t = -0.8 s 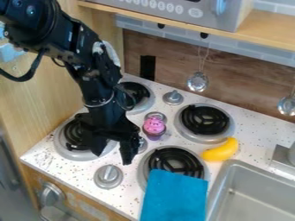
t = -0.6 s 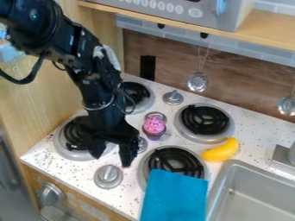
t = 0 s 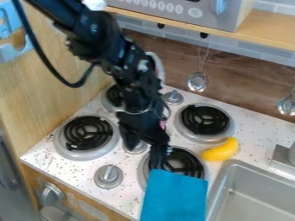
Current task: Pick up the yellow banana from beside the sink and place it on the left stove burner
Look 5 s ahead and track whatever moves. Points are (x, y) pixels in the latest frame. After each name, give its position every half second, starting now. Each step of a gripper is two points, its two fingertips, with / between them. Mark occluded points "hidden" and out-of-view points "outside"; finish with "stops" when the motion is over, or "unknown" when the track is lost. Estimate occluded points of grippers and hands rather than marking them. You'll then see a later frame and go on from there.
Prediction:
yellow banana: (222, 151) (222, 151) (222, 151) (222, 151) (221, 151) (219, 152) (199, 150) (156, 142) (113, 135) (102, 127) (87, 127)
black robot gripper: (130, 149)/(156, 169) (164, 143)/(187, 158) (185, 143)/(207, 159) (205, 143)/(226, 160) (210, 147)/(227, 161) (210, 151)/(224, 163) (191, 149)/(206, 162) (148, 140)/(164, 153) (106, 132)/(122, 143) (94, 125)/(109, 136) (78, 126)/(93, 136)

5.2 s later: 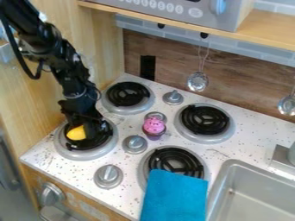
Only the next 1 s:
black robot gripper: (76, 129)/(91, 139) (71, 133)/(90, 143) (64, 132)/(87, 141)

